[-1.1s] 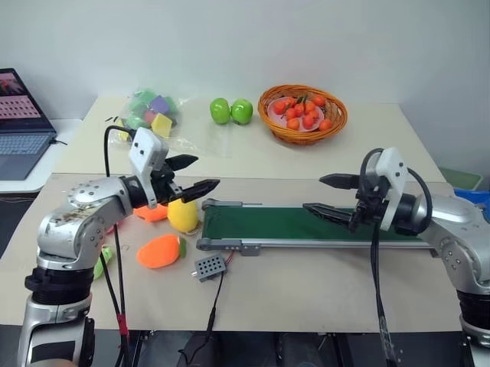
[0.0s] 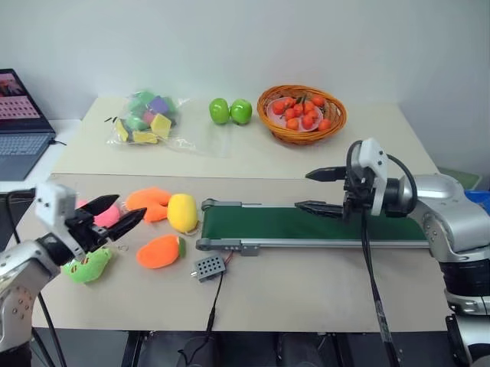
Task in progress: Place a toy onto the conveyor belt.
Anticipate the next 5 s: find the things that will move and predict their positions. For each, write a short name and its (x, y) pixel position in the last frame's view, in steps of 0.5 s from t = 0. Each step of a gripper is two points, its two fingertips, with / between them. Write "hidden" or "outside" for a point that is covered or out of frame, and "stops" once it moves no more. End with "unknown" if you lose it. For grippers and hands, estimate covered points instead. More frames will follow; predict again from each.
green plush toy: (87, 261) (87, 261) (87, 261) (81, 259) (82, 250) (122, 203) (194, 171) (220, 200) (235, 214) (270, 221) (317, 224)
left gripper: (119, 196)/(147, 208) (42, 237)/(80, 239) (54, 237)/(90, 243) (69, 251)/(102, 258) (74, 247)/(94, 251) (114, 201)/(128, 207) (186, 164)/(196, 176) (213, 192)/(220, 205) (226, 193)/(230, 214) (236, 167)/(241, 200) (227, 158)/(237, 189)
right gripper: (305, 176)/(294, 204) (301, 181)/(293, 209) (286, 188)/(286, 222) (286, 187)/(286, 222) (289, 180)/(286, 215) (291, 177)/(287, 213) (298, 178)/(290, 214) (308, 178)/(295, 213) (311, 174)/(298, 210) (315, 172)/(303, 209) (321, 172)/(311, 208)

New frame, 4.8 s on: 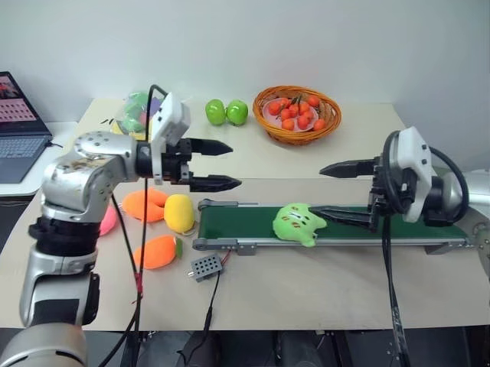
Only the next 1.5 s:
green plush toy: (298, 224) (345, 225) (390, 225) (435, 226)
left gripper: (234, 150)/(242, 183) (217, 170)/(230, 200) (214, 161)/(229, 189) (211, 154)/(228, 181)
right gripper: (318, 172)/(308, 209) (324, 172)/(315, 208) (322, 169)/(312, 203) (320, 166)/(309, 199)

